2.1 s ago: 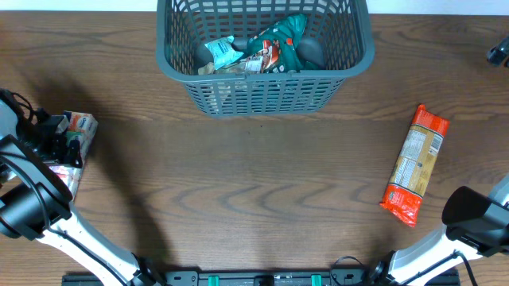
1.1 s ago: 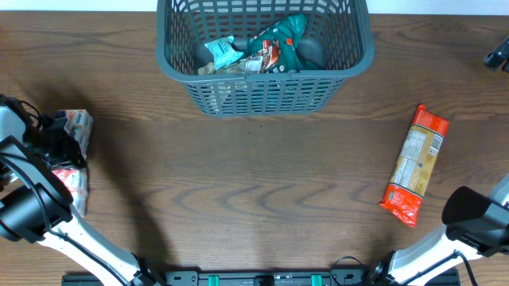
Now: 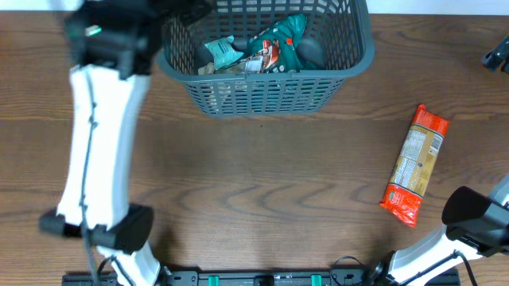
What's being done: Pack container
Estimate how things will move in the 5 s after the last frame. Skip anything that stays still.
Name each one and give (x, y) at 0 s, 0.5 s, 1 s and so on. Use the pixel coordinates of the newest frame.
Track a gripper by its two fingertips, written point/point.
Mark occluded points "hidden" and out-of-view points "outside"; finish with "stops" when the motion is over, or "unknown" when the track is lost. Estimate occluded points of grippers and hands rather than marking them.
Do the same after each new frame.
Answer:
multicolored tissue multipack: hidden (251, 19) (240, 41) stops
orange spaghetti packet: (415, 165) (415, 165) (415, 165) (415, 165) (415, 165) (415, 165) (415, 165) (415, 165) (415, 165) (414, 161) (442, 96)
robot's left gripper: outside (241, 11)/(247, 28) outside/(227, 30) (1, 41)/(70, 50) (42, 91)/(89, 89) (58, 106)/(101, 104) stops
robot's right gripper: (496, 60)/outside (491, 64)/outside (492, 61)/outside (491, 77)/outside (478, 138)/outside (440, 143)/(477, 171) (419, 152)/(451, 176) (409, 151)/(440, 173) (399, 151)/(430, 171) (414, 160)/(417, 162) (459, 103)/(459, 103)

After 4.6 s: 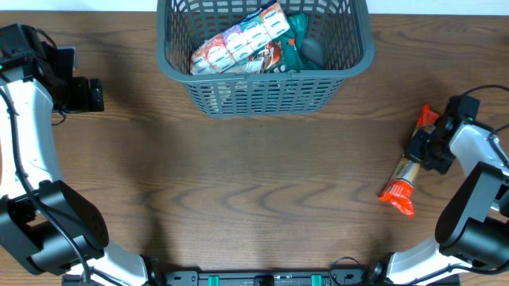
orange spaghetti packet: (414, 160) (447, 86) (388, 14) (308, 9) (280, 33) (274, 64) stops
robot's left gripper: (58, 103)/(101, 101) (58, 103)/(101, 101) (67, 100)/(110, 100) (67, 101)/(110, 100) (66, 99)/(109, 99) (66, 99)/(109, 98) (63, 93)/(107, 94) (98, 76)/(147, 89) (129, 108)/(177, 130) (132, 147)/(177, 162) (109, 157)/(160, 167)
robot's right gripper: (416, 160)/(416, 160) (469, 87)/(469, 87) outside outside (264, 44)/(264, 44) (260, 79)/(270, 53) outside (445, 5)/(499, 16) (431, 63)/(483, 75) (380, 121)/(427, 126) (351, 171)/(393, 170)

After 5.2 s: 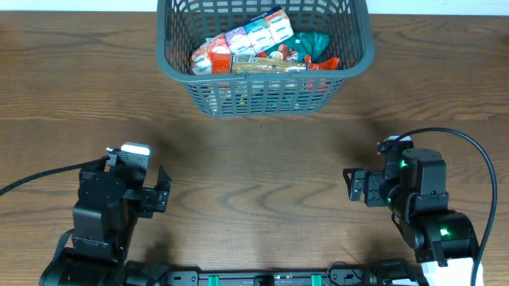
robot's left gripper: (109, 157)/(159, 167) (109, 157)/(159, 167) (109, 158)/(159, 167) (108, 158)/(159, 167) (108, 158)/(159, 167) (108, 158)/(159, 167) (109, 164)/(159, 173) (111, 162)/(158, 159) (131, 161)/(174, 160) (148, 157)/(190, 168) (149, 157)/(191, 169)
robot's right gripper: (351, 172)/(393, 170) (351, 172)/(393, 170) (363, 178)/(409, 176) (360, 158)/(405, 154) (352, 161)/(394, 158) stops

